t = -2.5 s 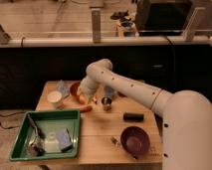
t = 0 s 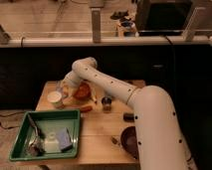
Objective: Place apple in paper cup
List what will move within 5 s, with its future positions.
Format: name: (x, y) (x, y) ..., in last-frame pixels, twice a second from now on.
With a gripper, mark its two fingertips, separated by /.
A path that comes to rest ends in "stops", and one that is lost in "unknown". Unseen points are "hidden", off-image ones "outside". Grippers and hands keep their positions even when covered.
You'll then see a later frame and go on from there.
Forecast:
orange-red apple: (67, 90) (66, 89) (65, 87) (59, 89) (53, 90) (49, 92) (49, 92) (48, 92) (52, 97) (53, 98) (53, 99)
robot's right gripper: (63, 89)/(62, 88) (62, 88)/(61, 87) (62, 86)/(61, 85) (55, 86)/(54, 85) (47, 89)/(46, 88) (45, 91)/(44, 90) (48, 95)/(41, 89) (54, 98)/(36, 85) stops

